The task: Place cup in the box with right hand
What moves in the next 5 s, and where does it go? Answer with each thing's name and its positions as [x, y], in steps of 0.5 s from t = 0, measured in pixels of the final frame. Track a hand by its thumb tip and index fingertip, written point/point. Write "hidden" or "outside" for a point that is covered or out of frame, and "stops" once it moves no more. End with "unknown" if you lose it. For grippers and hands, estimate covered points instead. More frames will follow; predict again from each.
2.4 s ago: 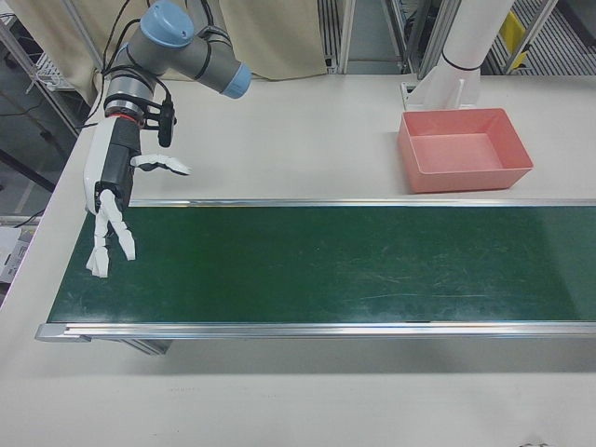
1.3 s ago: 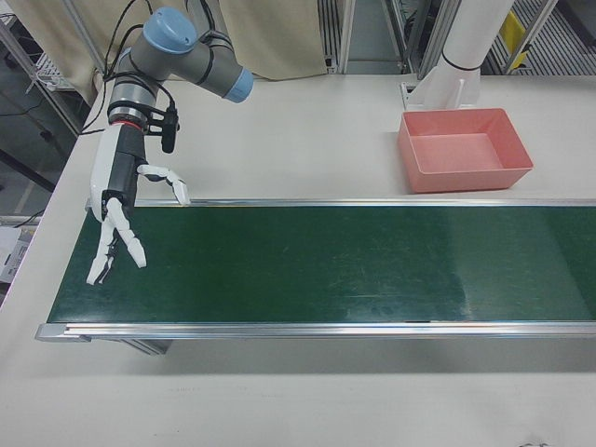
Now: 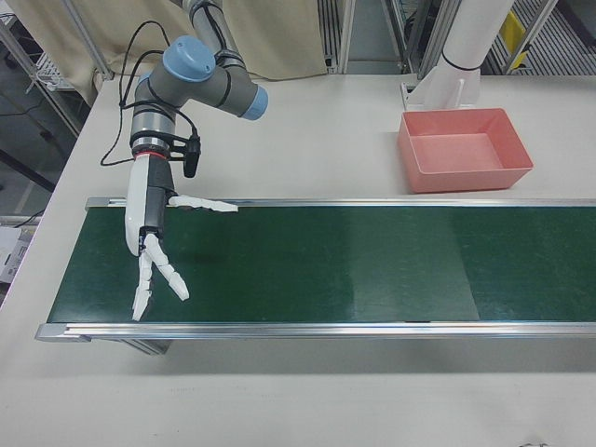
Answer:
blue plastic cup: hidden hidden hidden [592, 266] [559, 262] [522, 260] [478, 259] [428, 259] [379, 259] [332, 258] [294, 256]
white five-fingered robot hand: [237, 209]/[185, 298] [236, 209]/[185, 298] [235, 210]/[184, 298] [235, 215]/[183, 302] [249, 220]/[201, 304] [258, 223]/[214, 305] [261, 224]/[218, 305] [263, 224]/[222, 305] [266, 225]/[225, 305] [267, 227]/[229, 304] [264, 233]/[235, 299]

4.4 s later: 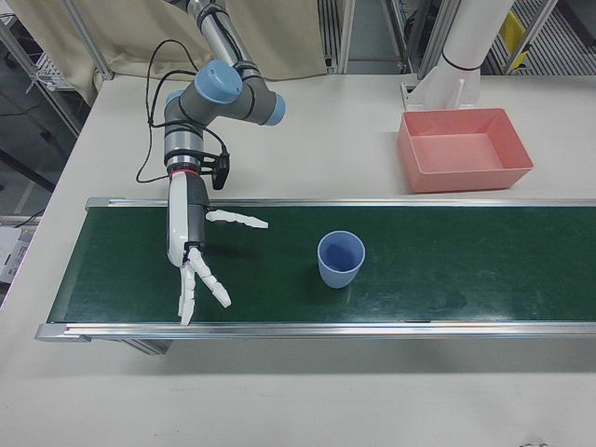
blue plastic cup: [341, 259] [303, 256] [265, 254] [247, 243] [297, 209] [374, 159] [469, 102] [481, 98] [484, 107] [474, 137] [466, 158]
white five-fingered robot hand: [267, 225]/[228, 305] [265, 232]/[234, 300] [263, 238]/[240, 295] [270, 233]/[257, 284] [310, 189]/[315, 250] [380, 137]/[399, 198] [472, 86]/[501, 133] [486, 77]/[516, 121] [485, 81]/[511, 126] [459, 109]/[474, 160] [412, 139]/[409, 195]

